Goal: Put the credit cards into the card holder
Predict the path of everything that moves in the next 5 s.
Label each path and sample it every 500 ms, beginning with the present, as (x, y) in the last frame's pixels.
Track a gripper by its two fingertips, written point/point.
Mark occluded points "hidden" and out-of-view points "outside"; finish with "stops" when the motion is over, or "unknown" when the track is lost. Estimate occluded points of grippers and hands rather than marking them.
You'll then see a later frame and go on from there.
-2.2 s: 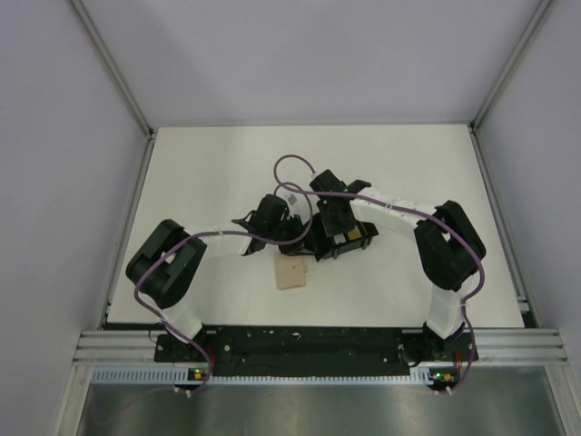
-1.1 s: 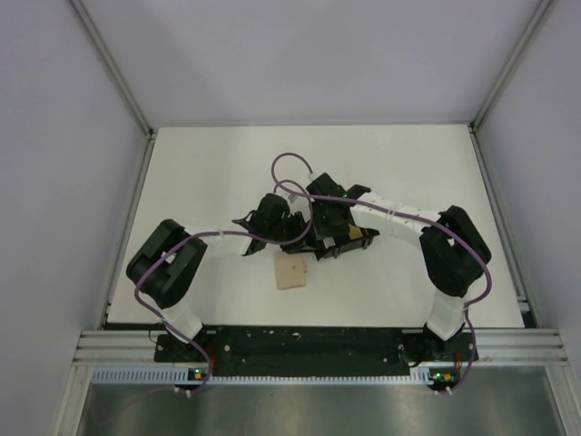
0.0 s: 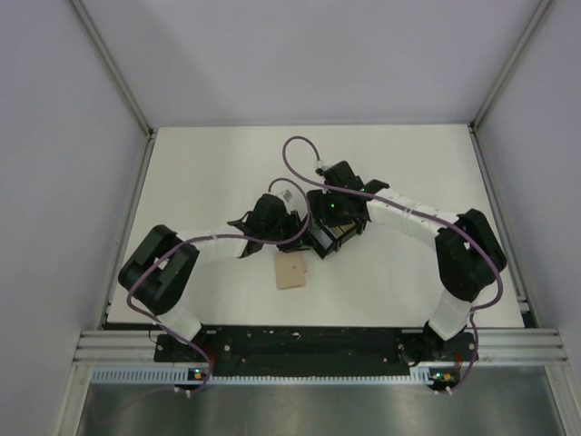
robot's right gripper: (310, 228)/(329, 225) (324, 226)/(344, 220) (321, 226)/(339, 222) (317, 230)/(328, 228) (322, 231)/(327, 230) (327, 224)/(332, 222) (319, 235)/(333, 228) (314, 232)/(334, 225) (318, 229)/(338, 225) (317, 227)/(330, 224) (318, 225)/(322, 224)

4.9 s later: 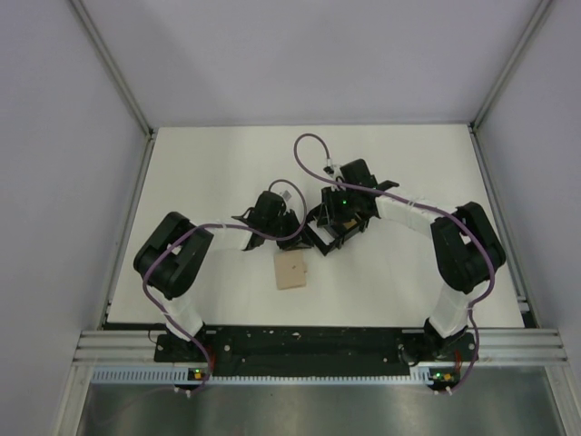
grey card with black stripe: (327, 227) (329, 226) (331, 224) (332, 222) (330, 223) (333, 224) (332, 225) (333, 225) (337, 216) (324, 228) (307, 247)
robot's left gripper: (312, 244)/(313, 244) (311, 245)/(312, 244) (311, 245)/(312, 244) (311, 244)/(313, 244) (312, 244)/(313, 244) (312, 244)/(313, 244) (312, 244)/(313, 244) (312, 244)/(313, 244) (306, 236)/(311, 234) (269, 237)/(286, 231) (241, 264)/(266, 253)
robot's right gripper: (318, 225)/(323, 224) (324, 220)/(324, 220) (328, 221)/(329, 220) (332, 215)/(332, 215) (328, 218)/(329, 218) (329, 225)/(329, 225) (332, 225)/(333, 225) (330, 233)/(331, 232) (338, 219)/(338, 219) (326, 218)/(326, 218) (305, 254)/(306, 254)

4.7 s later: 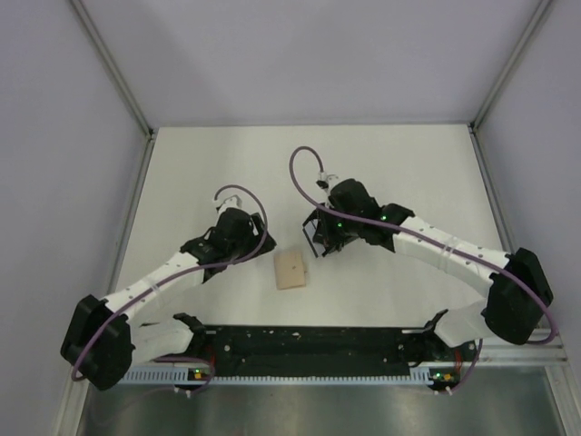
beige card holder with blue sleeves: (290, 271) (290, 271) (290, 271) (290, 271) (287, 271) (285, 271) (283, 270) (280, 269) (279, 267) (282, 268) (284, 270)
grey card with black stripe: (316, 236) (302, 253) (312, 260) (311, 267) (299, 267) (286, 271) (283, 270) (283, 270) (282, 270) (287, 269) (299, 267)
robot's left gripper: (252, 251)/(274, 242) (239, 271)/(264, 260) (244, 274)/(267, 264) (257, 271)/(265, 268) (267, 273)/(267, 273) (270, 271)/(270, 271) (263, 270)/(266, 269) (239, 265)/(259, 257) (237, 273)/(259, 264) (254, 267)/(255, 266) (258, 271)/(258, 271)
robot's right gripper: (314, 239)/(314, 239) (300, 253)/(301, 253) (310, 258)/(311, 258) (309, 266)/(309, 266) (294, 267)/(294, 267) (279, 272)/(279, 272) (279, 272)/(280, 272) (278, 271)/(278, 270) (278, 270)/(278, 270) (279, 271)/(279, 270) (299, 266)/(299, 266)

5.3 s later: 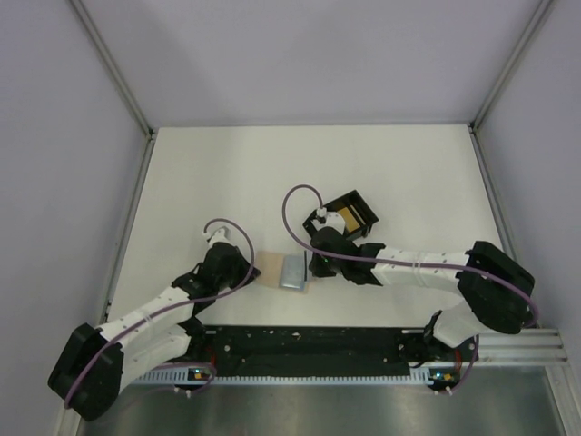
grey card with black stripe: (310, 266) (314, 268) (316, 271) (314, 272) (314, 273) (312, 273) (305, 270) (299, 265) (299, 272) stops
robot's right gripper: (311, 265)/(311, 265) (314, 268)/(314, 268) (315, 269)/(315, 269) (314, 270)/(314, 271) (315, 272)/(315, 272) (311, 273)/(311, 273) (298, 268)/(298, 268) (295, 265)/(295, 265) (283, 255)/(283, 255) (298, 275)/(299, 275) (297, 274)/(297, 274)

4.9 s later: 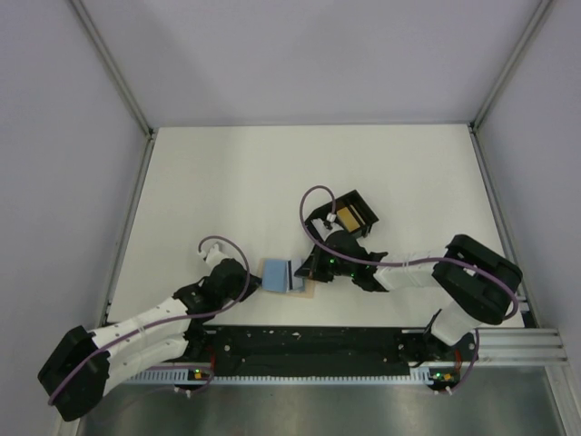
beige card holder with blue sleeves: (288, 277) (285, 274) (284, 273) (285, 273) (284, 273) (284, 274) (284, 275) (284, 275) (283, 274) (281, 274) (279, 269)
grey card with black stripe: (297, 274) (294, 272) (294, 272) (291, 271) (288, 271) (287, 272) (287, 272) (283, 272) (277, 271) (271, 271) (268, 266)
robot's left gripper: (261, 281)/(261, 281) (258, 279)/(258, 279) (258, 279)/(258, 279) (258, 279)/(258, 279) (258, 279)/(258, 279) (258, 279)/(258, 279) (258, 280)/(258, 280) (257, 280)/(257, 280) (257, 280)/(257, 280) (255, 280)/(255, 280) (252, 270)/(252, 270)
robot's right gripper: (296, 272)/(296, 273) (290, 271)/(290, 271) (293, 272)/(293, 272) (288, 270)/(288, 270) (286, 271)/(286, 271) (281, 272)/(281, 272) (285, 272)/(297, 273) (272, 278)/(282, 278) (271, 276)/(276, 276) (281, 266)/(290, 265) (316, 215)/(334, 216)

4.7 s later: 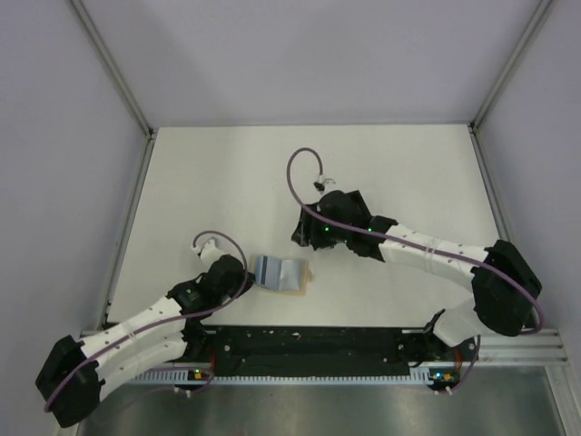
black card tray: (338, 218) (337, 220) (336, 223) (333, 225) (328, 227) stops
beige card holder with blue sleeves: (280, 274) (278, 265) (278, 258) (279, 258) (279, 258) (279, 258) (279, 258) (279, 259) (278, 264) (281, 267) (281, 268)
grey card with black stripe: (269, 272) (267, 262) (267, 256) (268, 255) (269, 255) (269, 255) (269, 255) (269, 256) (268, 260) (270, 262) (272, 263)
grey card with black stripe: hidden hidden (318, 229) (315, 229) (315, 228) (318, 227) (319, 228) (326, 218) (294, 239) (272, 244) (268, 237)
robot's left gripper: (253, 276)/(253, 276) (253, 262)/(253, 262) (253, 261)/(253, 261) (254, 259)/(254, 259) (255, 260)/(255, 260) (254, 260)/(254, 260) (254, 260)/(254, 260) (254, 261)/(254, 261) stops
robot's right gripper: (294, 237)/(309, 235) (311, 219)/(329, 220) (305, 223)/(322, 223) (307, 224)/(317, 224) (311, 224)/(313, 224) (317, 222)/(317, 222) (315, 228)/(318, 228) (326, 216)/(327, 216) (293, 228)/(293, 228) (270, 241)/(270, 241) (263, 233)/(263, 233)

